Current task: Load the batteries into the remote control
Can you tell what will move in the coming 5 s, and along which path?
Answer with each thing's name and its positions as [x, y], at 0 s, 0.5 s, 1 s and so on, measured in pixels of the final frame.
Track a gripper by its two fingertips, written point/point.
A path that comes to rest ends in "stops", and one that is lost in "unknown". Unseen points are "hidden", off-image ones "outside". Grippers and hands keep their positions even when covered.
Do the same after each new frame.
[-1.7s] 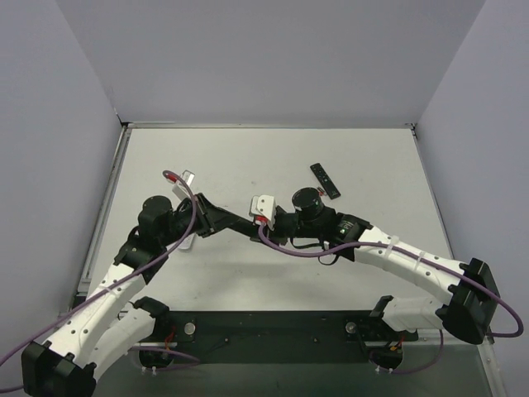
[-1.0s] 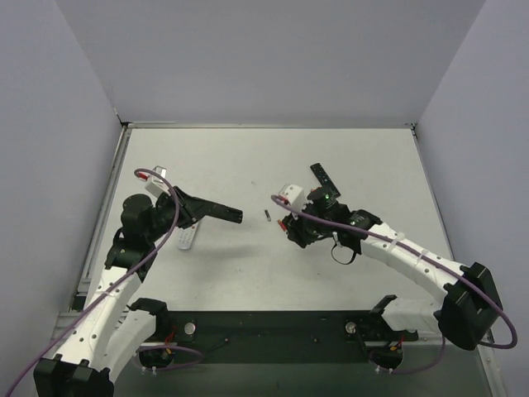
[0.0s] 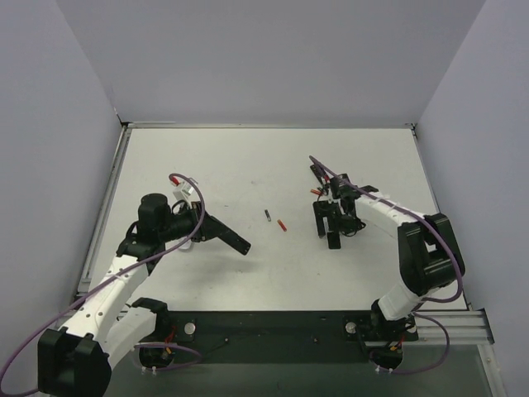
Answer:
red and orange battery: [316, 192] hidden hidden hidden hidden [316, 192] [315, 192] [313, 196] [314, 201] [314, 218] [314, 227]
robot's right gripper: [321, 236]/[342, 233] [309, 196]/[333, 193] [284, 221]/[293, 216] [280, 231]/[285, 228] [283, 231]/[286, 229] [299, 194]/[305, 193] [309, 191]/[314, 189] [309, 192]/[314, 190] [312, 196]/[314, 195] [311, 212]/[312, 212] [308, 231]/[317, 229]

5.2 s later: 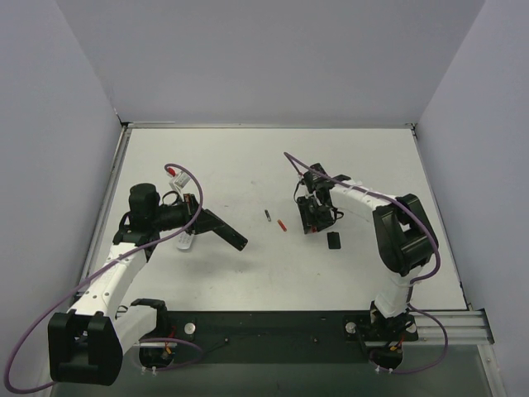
black remote control: [222, 229] [222, 229] [222, 229] [222, 229] [222, 229] [224, 230] [232, 232] [241, 230] [251, 226] [254, 225] [255, 225]
red and orange battery: [313, 227] hidden hidden [303, 226] hidden hidden hidden hidden [265, 233] [268, 235] [269, 235]
robot's left gripper: [222, 222]/[224, 223] [222, 222]/[224, 223] [222, 222]/[224, 223] [221, 222]/[223, 223] [221, 222]/[223, 223] [222, 222]/[224, 223] [228, 226]/[230, 227] [245, 220]/[247, 221] [254, 220]/[256, 221] stops
robot's right gripper: [306, 233]/[314, 231] [295, 235]/[302, 234] [289, 231]/[296, 228] [301, 223]/[305, 215] [301, 229]/[302, 221] [302, 227]/[302, 226] [290, 207]/[290, 206] [264, 235]/[264, 235] [262, 235]/[262, 235] [264, 237]/[264, 236] [267, 233]/[267, 233]

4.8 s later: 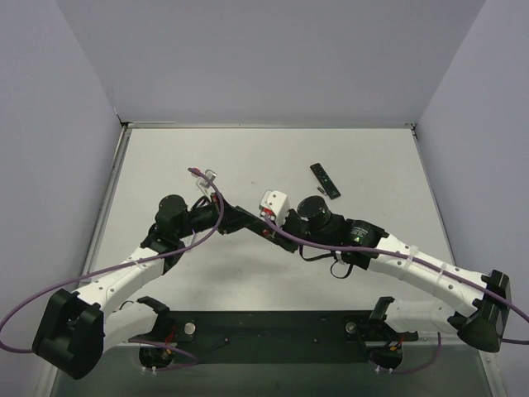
robot's right gripper: [266, 235]/[267, 235] [266, 237]/[266, 236] [266, 237]/[266, 237] [267, 234]/[267, 234] [265, 236]/[266, 236] [266, 241]/[267, 238] [265, 243]/[268, 236] [264, 237]/[270, 224] [264, 238]/[266, 234] stops

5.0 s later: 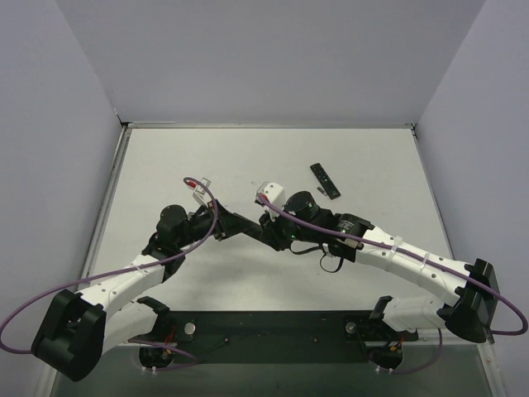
black remote control: [254, 230] [254, 230] [254, 230] [253, 231] [250, 230] [247, 229] [243, 231] [234, 236] [230, 239] stops
red and orange battery: hidden hidden [270, 241] hidden [268, 240] [265, 237] [261, 237] [253, 243] [250, 247] [250, 249] [250, 251]
robot's left gripper: [252, 224]/[254, 223] [252, 223]/[254, 223] [252, 223]/[254, 222] [251, 224]/[252, 223] [248, 223]/[249, 222] [244, 222]/[245, 220] [241, 223]/[243, 221] [232, 232]/[234, 231] [228, 234]/[230, 233] stops
robot's right gripper: [260, 237]/[262, 234] [261, 233]/[263, 232] [261, 233]/[262, 232] [263, 233]/[263, 233] [260, 231]/[260, 231] [260, 232]/[260, 232] [264, 238]/[264, 238] [280, 224]/[283, 221] [282, 234]/[285, 232] [283, 233]/[286, 231] [284, 227]/[284, 227]

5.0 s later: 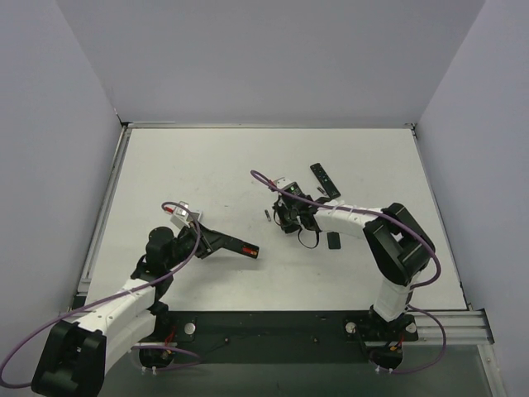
black remote control: [231, 243] [236, 243] [240, 243] [242, 243] [243, 241] stops
red and orange battery: [250, 251] [255, 252] [258, 253] [261, 252] [262, 251] [264, 251] stops
red and orange battery: hidden [278, 225] [270, 238] [264, 247] [265, 247] [266, 247] stops
robot's left gripper: [229, 238]/[231, 237] [235, 238]/[236, 237] [239, 237]/[240, 235] [241, 237]/[242, 236] [241, 235]/[242, 234] [244, 236]/[244, 234] stops
robot's right gripper: [283, 227]/[283, 227] [282, 228]/[282, 227] [269, 245]/[269, 244] [266, 251]/[267, 250] [268, 250]/[268, 249] [269, 251]/[269, 249] [267, 249]/[269, 246] [263, 249]/[264, 246] [267, 241]/[270, 235] [280, 249]/[281, 246] [275, 249]/[276, 246]

